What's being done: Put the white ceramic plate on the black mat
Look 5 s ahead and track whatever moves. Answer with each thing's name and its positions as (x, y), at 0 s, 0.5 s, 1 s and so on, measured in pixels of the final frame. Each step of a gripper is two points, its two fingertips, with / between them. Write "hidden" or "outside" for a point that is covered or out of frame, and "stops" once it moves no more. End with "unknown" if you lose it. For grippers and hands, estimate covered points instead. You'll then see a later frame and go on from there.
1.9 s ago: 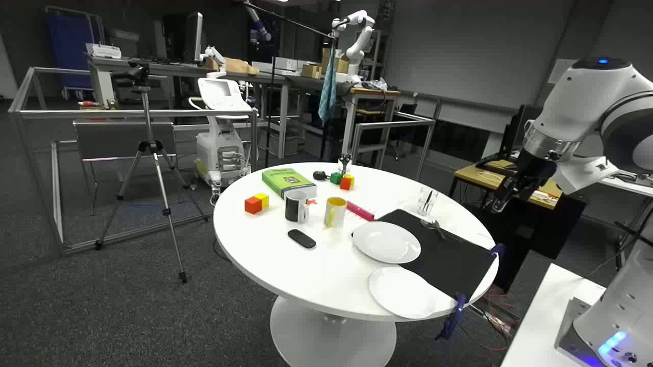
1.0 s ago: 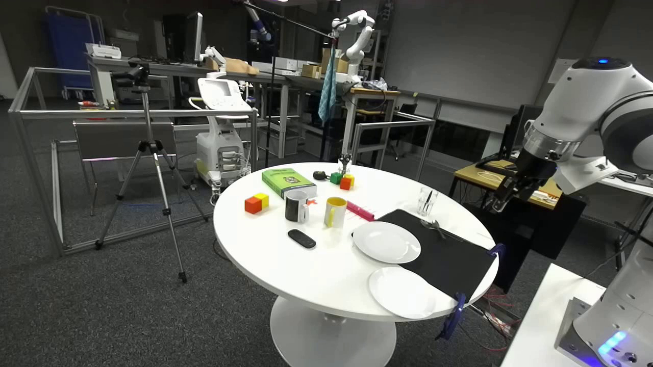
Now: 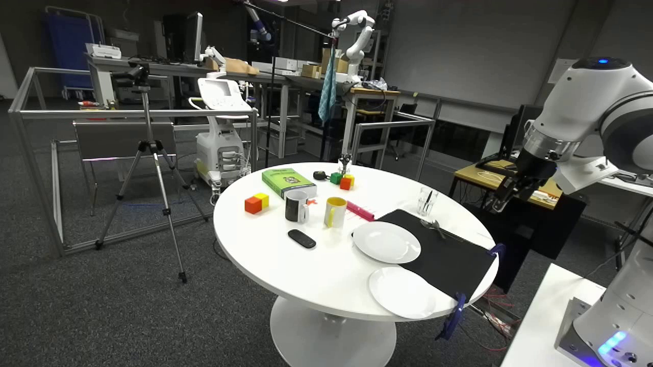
gripper: (520, 198)/(496, 208) (520, 198)/(496, 208) (520, 198)/(496, 208) (520, 198)/(496, 208) (520, 198)/(496, 208) (520, 198)/(496, 208) (515, 191)/(491, 199) (486, 179)/(463, 179) (468, 185)/(449, 184) (449, 192)/(434, 193) (438, 192)/(425, 192)

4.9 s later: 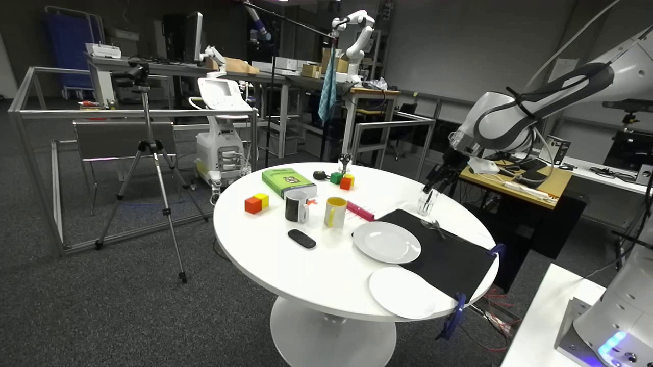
gripper: (438, 192)/(425, 193) (438, 192)/(425, 193) (431, 193)/(420, 190) (422, 199)/(414, 196) (409, 205)/(400, 202) (396, 213)/(387, 210) (394, 216)/(387, 213) (395, 220)/(390, 217) (394, 221)/(389, 218) (390, 222)/(386, 218) (386, 224)/(383, 219)

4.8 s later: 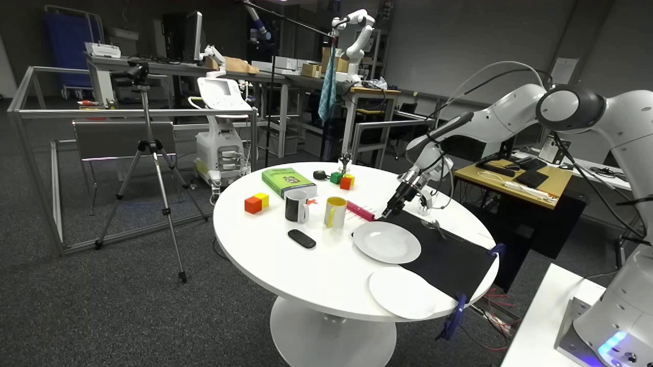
white ceramic plate: (387, 243) (387, 243) (387, 243) (386, 242) (384, 240) (383, 238) (381, 235) (380, 230) (379, 225) (385, 222) (399, 226)
gripper: (388, 223)/(384, 218) (386, 226)/(384, 222) (388, 229)/(387, 226) (388, 231)/(388, 230) (388, 230)/(388, 229) (387, 223)/(387, 223) (385, 215)/(385, 215) (386, 211)/(386, 210) (385, 207)/(385, 206) (391, 199)/(391, 199) (408, 204)/(408, 204)

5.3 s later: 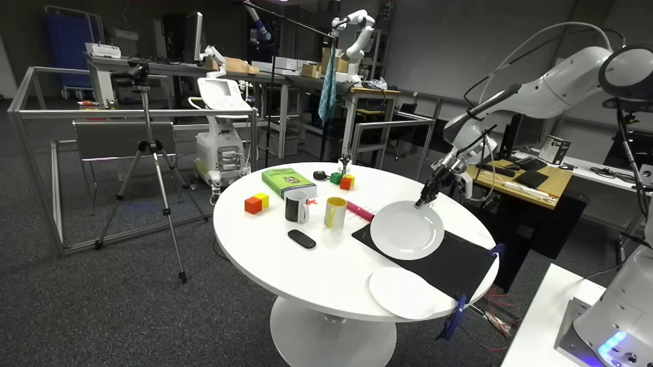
white ceramic plate: (407, 230) (417, 237) (422, 239) (424, 239) (425, 239) (426, 239) (426, 240) (425, 242) stops
gripper: (417, 209)/(416, 209) (428, 216)/(428, 215) (433, 218)/(433, 218) (436, 219)/(436, 219) (438, 219)/(438, 219) (439, 220)/(438, 220) (439, 221)/(439, 221) (439, 224)/(438, 224) (438, 226)/(438, 226) (437, 229)/(436, 228) (435, 231)/(434, 231)

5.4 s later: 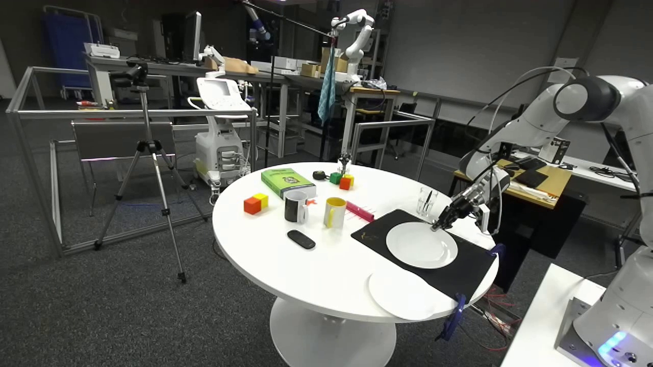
gripper: (433, 233)/(433, 232) (433, 234)/(432, 233) (432, 242)/(431, 238) (431, 241)/(430, 230) (433, 242)/(431, 231) (439, 239)/(435, 232) (439, 229)/(435, 224) (441, 217)/(437, 213) (448, 203)/(443, 199) (454, 188)/(446, 185) (455, 180)/(445, 180)

